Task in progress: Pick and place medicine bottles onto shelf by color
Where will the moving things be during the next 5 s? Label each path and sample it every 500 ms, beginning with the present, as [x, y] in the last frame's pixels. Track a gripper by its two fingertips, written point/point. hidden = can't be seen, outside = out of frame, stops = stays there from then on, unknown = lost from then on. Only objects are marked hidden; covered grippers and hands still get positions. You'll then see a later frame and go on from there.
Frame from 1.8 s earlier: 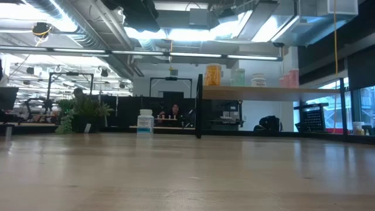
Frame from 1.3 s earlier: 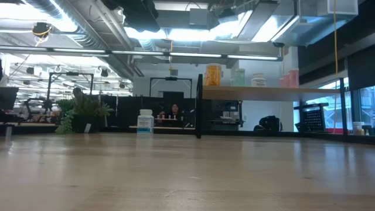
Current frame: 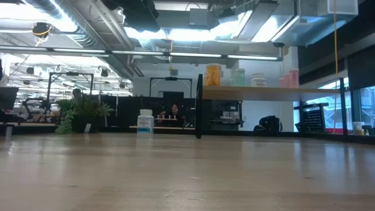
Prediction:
white melatonin bottle with blue label: hidden hidden hidden hidden hidden [319, 5] [302, 19] [284, 34] [266, 48] [265, 64] [262, 71]
robot's left gripper: [157, 30]/[144, 14] [157, 30]/[144, 15] [157, 31]/[144, 15] [157, 31]/[144, 15] [157, 30]/[144, 15] [157, 30]/[144, 15] [157, 29]/[146, 12] [160, 26]/[152, 4] [168, 33]/[165, 15] [170, 36]/[167, 19] [174, 39]/[175, 27]
robot's right gripper: outside outside outside outside outside outside/[317, 6] outside [253, 5]/[249, 12] [265, 44]/[262, 48] [265, 65]/[262, 66] [263, 71]/[259, 72]

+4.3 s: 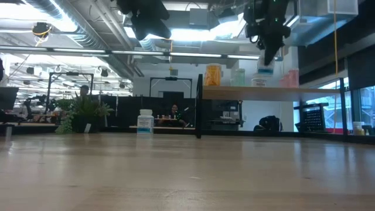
white melatonin bottle with blue label: [266, 62] [262, 67] [262, 74] [264, 74] [264, 76] [264, 73] [261, 76] stops
robot's left gripper: [170, 36]/[168, 19] [170, 36]/[167, 19] [173, 43]/[177, 34] [173, 43]/[177, 34] [173, 43]/[177, 34] [173, 43]/[177, 34] [173, 42]/[177, 32] [173, 42]/[177, 32] [173, 42]/[177, 33] [173, 42]/[176, 33] [163, 49]/[163, 40]
robot's right gripper: [266, 61]/[263, 62] [263, 67]/[260, 68] [263, 74]/[259, 75] [264, 73]/[260, 75] [265, 73]/[261, 75] [265, 64]/[260, 66] [263, 68]/[259, 70] [264, 68]/[259, 70] [262, 66]/[258, 67] [263, 50]/[259, 52] [265, 18]/[258, 22]

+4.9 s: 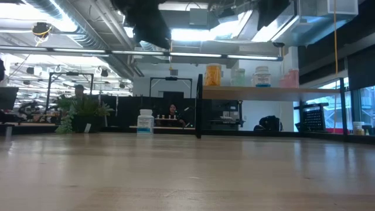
robot's left gripper: [169, 48]/[171, 39] [145, 66]/[143, 62] [141, 79]/[139, 77] [140, 85]/[138, 82] [140, 85]/[138, 82] [139, 85]/[138, 83] [139, 85]/[138, 83] [139, 85]/[138, 84] [147, 89]/[145, 90] [146, 102]/[146, 104] [147, 112]/[146, 115]
robot's right gripper: [264, 24]/[258, 28] outside/[259, 6] outside outside outside stops

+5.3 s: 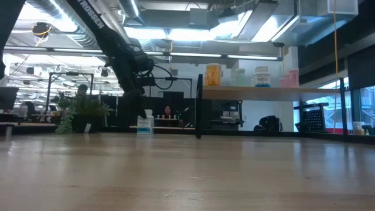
white melatonin bottle with blue label: [145, 122] [145, 122] [145, 122] [145, 122] [145, 122] [144, 122] [145, 122] [147, 118] [148, 106] [149, 101] [150, 96]
robot's left gripper: [147, 115]/[146, 118] [147, 118]/[144, 119] [146, 118]/[144, 119] [152, 116]/[151, 118] [150, 116]/[149, 119] [148, 118]/[148, 119] [150, 118]/[149, 120] [152, 116]/[151, 117] [154, 100]/[155, 101] [159, 92]/[160, 90] [158, 91]/[160, 89]

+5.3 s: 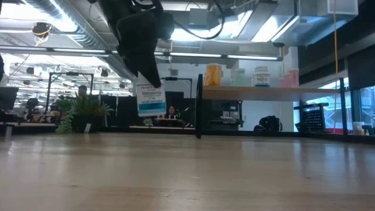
white melatonin bottle with blue label: [151, 93] [144, 86] [134, 90] [130, 107] [129, 118] stops
robot's left gripper: [156, 90]/[158, 87] [150, 85]/[152, 80] [142, 89]/[144, 85] [139, 106]/[141, 104] [138, 114]/[139, 112] [139, 114]/[141, 110] [145, 89]/[146, 77] [142, 52]/[139, 32] [112, 21]/outside [92, 10]/outside [80, 3]/outside

